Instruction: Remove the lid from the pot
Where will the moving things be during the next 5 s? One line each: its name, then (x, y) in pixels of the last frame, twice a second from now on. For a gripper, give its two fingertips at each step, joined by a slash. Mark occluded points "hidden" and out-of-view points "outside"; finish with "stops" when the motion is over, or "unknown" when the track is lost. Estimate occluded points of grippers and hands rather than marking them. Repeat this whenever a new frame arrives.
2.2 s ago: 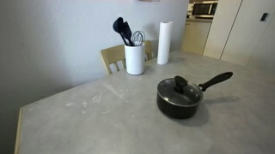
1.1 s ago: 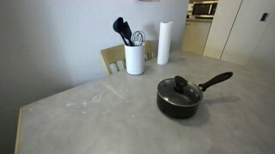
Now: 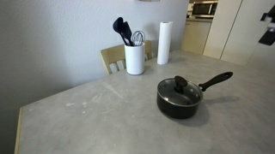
gripper: outside/(266, 44) outside/(252, 49) (260, 53)/(237, 50) (221, 52)/(201, 52) (200, 70)/(181, 72) (198, 70)/(179, 72) (193, 84)/(170, 85) (189, 81)/(167, 83) (185, 83)/(164, 83) (182, 84)/(167, 84) (179, 84)/(170, 84)

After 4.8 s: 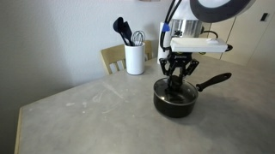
glass lid with black knob: (176, 90) (178, 91) (185, 83) (199, 75) (212, 65) (226, 54) (238, 46) (234, 51) (226, 62) (217, 68) (210, 73)
gripper: (178, 83)/(170, 83) (180, 84)/(171, 84) (185, 74)/(176, 76) (195, 66)/(190, 69) (208, 57)/(208, 60) (216, 49)/(218, 51) (232, 39)/(236, 41) (229, 46)/(233, 48) (221, 58)/(223, 60) (211, 62)/(211, 65) (208, 68)/(208, 71)

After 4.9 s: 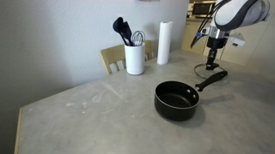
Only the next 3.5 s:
glass lid with black knob: (211, 72) (210, 75) (210, 76) (208, 78) (207, 77) stops
gripper: (209, 67)/(208, 70) (207, 70)/(207, 73) (207, 71)/(206, 74) (207, 73)/(205, 75) (206, 71)/(204, 73) (205, 72)/(203, 74) (207, 69)/(203, 73) (212, 61)/(208, 67)

